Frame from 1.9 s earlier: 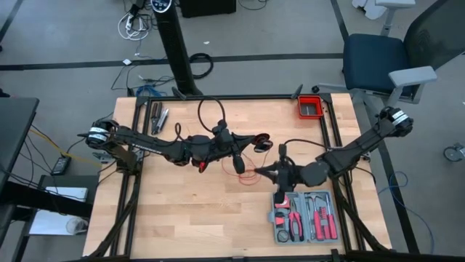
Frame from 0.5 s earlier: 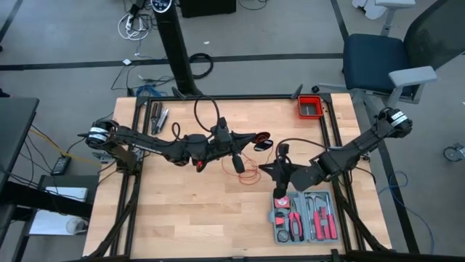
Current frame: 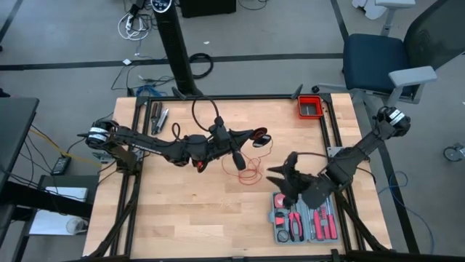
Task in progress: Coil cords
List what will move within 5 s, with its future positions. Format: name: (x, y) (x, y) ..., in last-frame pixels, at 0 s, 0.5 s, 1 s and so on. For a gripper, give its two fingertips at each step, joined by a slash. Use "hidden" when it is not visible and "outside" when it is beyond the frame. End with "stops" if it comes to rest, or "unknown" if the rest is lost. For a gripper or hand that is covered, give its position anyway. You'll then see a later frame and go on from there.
black wire spool: (261, 138) (262, 139) (262, 140) (262, 141) (262, 142) (262, 142) (262, 143) (262, 144) (262, 145) (261, 152) (260, 159)
robot's left gripper: (253, 131)/(253, 131) (253, 132)/(253, 132) (253, 133)/(253, 133) (254, 134)/(254, 134) (254, 134)/(254, 134) (254, 134)/(254, 134) (254, 134)/(254, 134) (254, 135)/(254, 135) (255, 140)/(255, 140) (256, 143)/(256, 143) (255, 152)/(255, 152)
robot's right gripper: (268, 177)/(268, 169) (270, 165)/(269, 161) (269, 158)/(268, 155) (265, 157)/(265, 157) (266, 167)/(265, 166) (264, 160)/(263, 159) (262, 158)/(262, 157) (251, 167)/(251, 167) (253, 159)/(253, 159) (260, 163)/(260, 161) (272, 173)/(273, 168)

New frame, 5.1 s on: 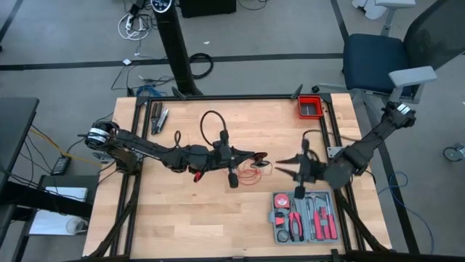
black wire spool: (259, 160) (255, 156) (251, 151) (246, 155) (244, 155) (244, 154) (243, 154) (248, 143) (248, 126) (245, 123) (245, 122)
thin red wire: (250, 173) (249, 172) (248, 170) (248, 172) (247, 172) (247, 171) (246, 171) (246, 168) (248, 164) stops
robot's left gripper: (254, 153)/(254, 153) (244, 147)/(244, 147) (245, 144)/(245, 144) (242, 148)/(242, 148) (240, 148)/(240, 148) (240, 148)/(240, 148) (240, 147)/(240, 147) (237, 141)/(237, 144) (240, 145)/(240, 148) (247, 146)/(249, 153) (247, 145)/(249, 152)
robot's right gripper: (276, 167)/(277, 162) (267, 158)/(267, 154) (262, 152)/(261, 148) (262, 148)/(262, 145) (258, 147)/(257, 143) (249, 150)/(248, 145) (245, 150)/(245, 149) (252, 138)/(252, 138) (255, 122)/(255, 121) (251, 119)/(251, 119) (252, 118)/(252, 118)

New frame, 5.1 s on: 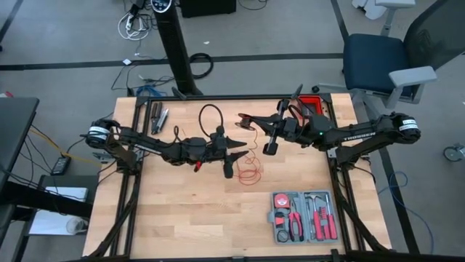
black wire spool: (245, 122) (241, 124) (241, 127) (244, 135) (250, 146) (254, 147) (255, 142) (254, 140) (254, 138) stops
robot's left gripper: (247, 144)/(249, 151) (247, 144)/(249, 151) (248, 148)/(249, 152) (244, 146)/(244, 146) (236, 141)/(236, 141) (240, 150)/(240, 150) (241, 147)/(241, 147) (246, 154)/(246, 154) (252, 157)/(252, 157) (256, 153)/(256, 153) (258, 147)/(258, 147)
robot's right gripper: (252, 117)/(252, 117) (248, 120)/(248, 120) (248, 121)/(248, 121) (249, 132)/(249, 132) (254, 143)/(254, 143) (258, 144)/(258, 144) (258, 138)/(258, 138) (258, 130)/(258, 130) (259, 134)/(259, 133) stops

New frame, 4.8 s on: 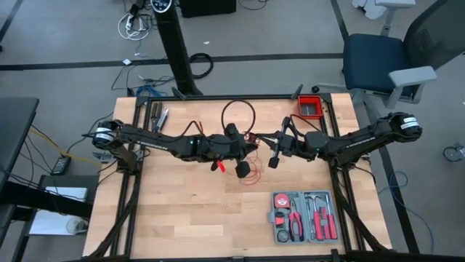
robot's left gripper: (257, 147)/(257, 147) (259, 149)/(259, 149) (260, 151)/(260, 151) (259, 153)/(259, 153) (258, 152)/(258, 152) (259, 148)/(259, 148) (262, 147)/(262, 147) (267, 152)/(267, 152) (267, 154)/(267, 154) (263, 147)/(263, 147) (265, 149)/(265, 149)

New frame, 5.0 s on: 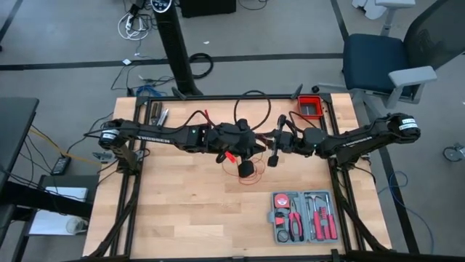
robot's left gripper: (265, 149)/(265, 149) (261, 147)/(261, 147) (263, 148)/(263, 148) (264, 152)/(264, 152) (264, 149)/(265, 151) (271, 146)/(273, 148) (272, 146)/(273, 148) (273, 144)/(274, 147) (274, 144)/(275, 146) (275, 144)/(276, 146) (278, 141)/(279, 144)

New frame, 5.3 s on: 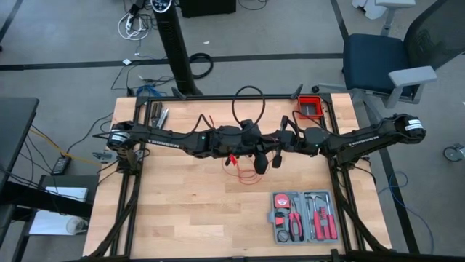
robot's left gripper: (278, 141)/(279, 143) (273, 149)/(274, 152) (268, 145)/(270, 153) (267, 148)/(269, 156) (269, 145)/(271, 153) (263, 148)/(264, 157) (268, 144)/(269, 153) (269, 152)/(271, 160) (269, 155)/(271, 163) (265, 157)/(267, 165) (260, 156)/(262, 164)
robot's right gripper: (257, 137)/(257, 137) (257, 137)/(257, 137) (261, 134)/(261, 134) (262, 132)/(262, 132) (261, 133)/(261, 133) (261, 134)/(261, 134) (259, 136)/(259, 136) (260, 132)/(260, 132) (261, 131)/(261, 131) (261, 131)/(261, 131) (267, 129)/(267, 129)

